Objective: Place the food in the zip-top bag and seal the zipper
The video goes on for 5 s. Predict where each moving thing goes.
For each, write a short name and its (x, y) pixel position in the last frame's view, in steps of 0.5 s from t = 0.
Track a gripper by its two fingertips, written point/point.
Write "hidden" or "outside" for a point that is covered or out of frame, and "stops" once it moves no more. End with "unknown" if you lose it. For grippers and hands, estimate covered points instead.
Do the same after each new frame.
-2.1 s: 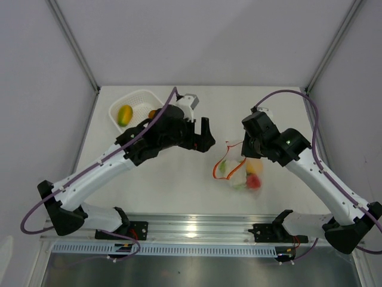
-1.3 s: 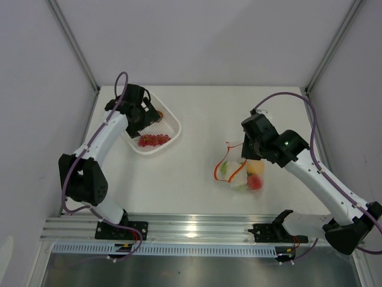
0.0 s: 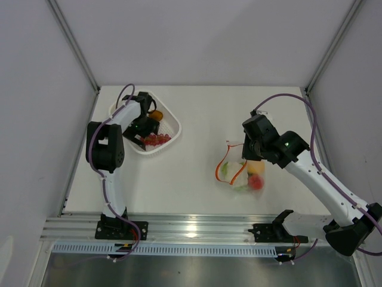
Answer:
clear zip-top bag with orange zipper: (240, 169) (240, 169) (241, 170) (240, 169) (235, 167) (231, 165) (229, 165) (229, 165) (233, 166) (239, 164) (237, 163)
bunch of red grapes: (154, 140) (153, 141) (152, 138) (160, 121) (186, 136) (212, 151) (220, 151) (226, 156) (232, 167) (235, 164) (229, 165)
white cauliflower with green leaves: (235, 174) (235, 174) (235, 175) (235, 174) (231, 174) (228, 173) (223, 173) (222, 174) (225, 175) (232, 171) (232, 169)
red peach: (255, 182) (255, 182) (255, 182) (255, 182) (249, 181) (244, 179) (242, 180) (242, 179) (247, 176) (255, 173) (252, 174)
yellow-orange fruit: (255, 167) (255, 167) (255, 167) (255, 167) (250, 165) (246, 163) (243, 164) (243, 164) (245, 162) (252, 159) (251, 159)
robot's left gripper: (145, 150)/(155, 136) (148, 147)/(153, 140) (150, 143)/(152, 140) (153, 118)/(155, 115) (191, 128)/(193, 128) (210, 151)/(211, 152) (218, 152)/(220, 153) (225, 158)/(228, 160) (228, 168)/(231, 170) (230, 163)/(236, 166) (212, 164)/(228, 172)
robot's right gripper: (245, 153)/(245, 153) (246, 153)/(246, 153) (246, 154)/(246, 154) (245, 154)/(245, 154) (241, 152)/(241, 152) (238, 148)/(238, 148) stops

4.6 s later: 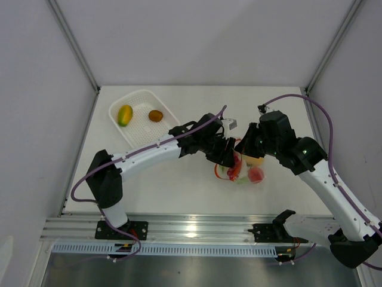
clear zip-top bag with orange zipper: (239, 164) (236, 163) (235, 164) (233, 168) (231, 171) (231, 167) (235, 168) (239, 163) (242, 156) (245, 164) (232, 161)
bunch of red grapes: (234, 164) (228, 166) (224, 169) (221, 170) (218, 171) (224, 171) (242, 177) (246, 172) (253, 160) (257, 168) (239, 177)
white cauliflower with green leaves: (233, 171) (232, 168) (231, 169) (229, 174) (227, 178) (228, 171) (227, 175) (229, 172) (235, 165) (239, 170) (219, 166)
red peach: (255, 175) (250, 174) (250, 176) (246, 183) (243, 189) (240, 185) hidden hidden (252, 161) (248, 175) (228, 172)
yellow-orange fruit: (254, 159) (249, 159) (249, 161) (248, 166) (248, 171) (245, 169) (234, 163) (229, 154) (233, 145) (243, 149) (232, 158)
robot's left gripper: (226, 163)/(234, 167) (208, 163)/(223, 172) (198, 162)/(214, 171) (203, 157)/(218, 164) (213, 155)/(219, 158) (219, 155)/(219, 155) (231, 155)/(231, 155) (225, 160)/(225, 160) (222, 165)/(222, 165) (222, 162)/(222, 162) (213, 151)/(221, 154)
robot's right gripper: (236, 148)/(236, 148) (236, 148)/(236, 148) (234, 149)/(234, 149) (232, 154)/(232, 154) (231, 155)/(231, 155) (234, 154)/(234, 154) (246, 152)/(246, 152) (251, 144)/(251, 144) (241, 150)/(241, 150) (240, 158)/(240, 158) (250, 143)/(250, 143)

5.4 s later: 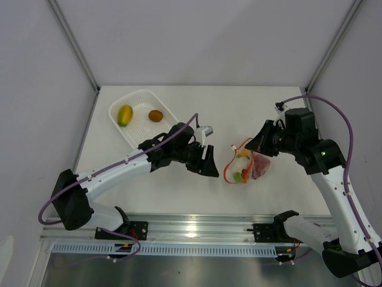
clear zip-top bag with orange zipper: (247, 161) (242, 165) (235, 169) (237, 171) (242, 173) (242, 172) (241, 170) stops
bunch of red grapes: (261, 166) (255, 172) (246, 180) (249, 180) (255, 178) (255, 179) (254, 177) stops
white cauliflower with green leaves: (240, 168) (235, 172) (227, 174) (230, 177) (235, 179) (235, 179) (234, 177) (233, 175) stops
red peach: (247, 173) (243, 178) (236, 180) (239, 182) (244, 185) (243, 184) (242, 183) (241, 182) stops
yellow-orange fruit: (244, 155) (240, 158) (237, 162) (239, 164) (241, 164) (241, 163) (241, 162) stops
robot's left gripper: (208, 171)/(218, 175) (216, 174)/(220, 175) (219, 171)/(222, 172) (224, 171)/(224, 171) (229, 160)/(240, 164) (173, 122)/(192, 118) (144, 122)/(157, 108) (147, 120)/(156, 105) (151, 123)/(157, 107) (153, 124)/(157, 113) (152, 126)/(156, 119)
robot's right gripper: (246, 146)/(246, 146) (246, 148)/(246, 148) (246, 152)/(246, 152) (247, 153)/(247, 153) (248, 158)/(248, 158) (248, 158)/(248, 158) (246, 156)/(246, 156) (243, 153)/(243, 153) stops

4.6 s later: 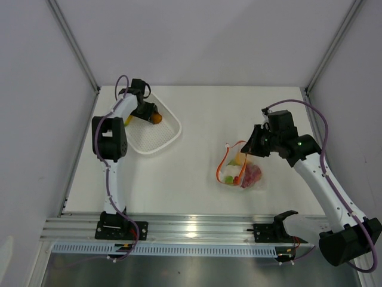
brown kiwi: (155, 118) (152, 120) (184, 137) (216, 155) (224, 158) (232, 161) stops
robot's left gripper: (154, 121)/(157, 116) (150, 127)/(154, 119) (173, 129)/(180, 125) (213, 156)/(220, 156) (226, 166)/(233, 168) (222, 160)/(237, 164) (184, 130)/(201, 128) (140, 114)/(156, 104) (125, 105)/(142, 98) (112, 102)/(131, 101) (111, 111)/(128, 113)
robot's right gripper: (242, 150)/(242, 150) (243, 152)/(243, 152) (244, 153)/(244, 153) (241, 153)/(241, 153) (241, 153)/(241, 153) (241, 153)/(241, 153) (241, 153)/(241, 153) (240, 153)/(240, 153) (236, 151)/(236, 151) (232, 152)/(232, 152) (232, 154)/(232, 154)

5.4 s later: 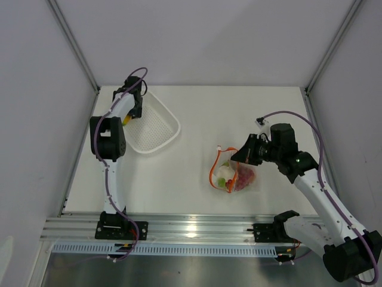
yellow-green mango: (125, 115) (125, 114) (141, 108) (131, 111) (126, 111) (126, 109) (125, 109) hidden hidden hidden hidden
robot's left gripper: (114, 115)/(131, 118) (120, 117)/(129, 119) (126, 112)/(126, 112) (125, 103)/(143, 101) (124, 106)/(143, 103) (118, 108)/(136, 109) (113, 104)/(131, 107) (115, 105)/(132, 110) (115, 106)/(131, 112) (119, 107)/(129, 112) (118, 108)/(128, 113)
robot's right gripper: (232, 157)/(232, 157) (232, 157)/(232, 157) (236, 155)/(236, 155) (239, 153)/(239, 153) (238, 153)/(238, 153) (232, 150)/(232, 150) (231, 150)/(231, 150) stops

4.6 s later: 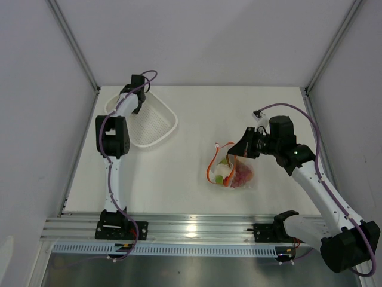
yellow-green mango: hidden hidden hidden hidden (192, 135) (220, 169) (231, 168) (221, 170) (223, 170) (220, 173) (225, 173)
robot's left gripper: (119, 107)/(129, 112) (118, 109)/(128, 114) (121, 108)/(132, 112) (133, 105)/(147, 108) (174, 135)/(187, 140) (207, 170)/(217, 179) (217, 168)/(228, 176) (212, 161)/(229, 173) (194, 159)/(213, 170) (204, 157)/(216, 163) (217, 161)/(221, 163)
robot's right gripper: (229, 151)/(229, 151) (229, 151)/(229, 151) (229, 151)/(229, 151) (231, 150)/(231, 150) (234, 148)/(234, 148) (235, 150)/(235, 150) (235, 151)/(235, 151) stops

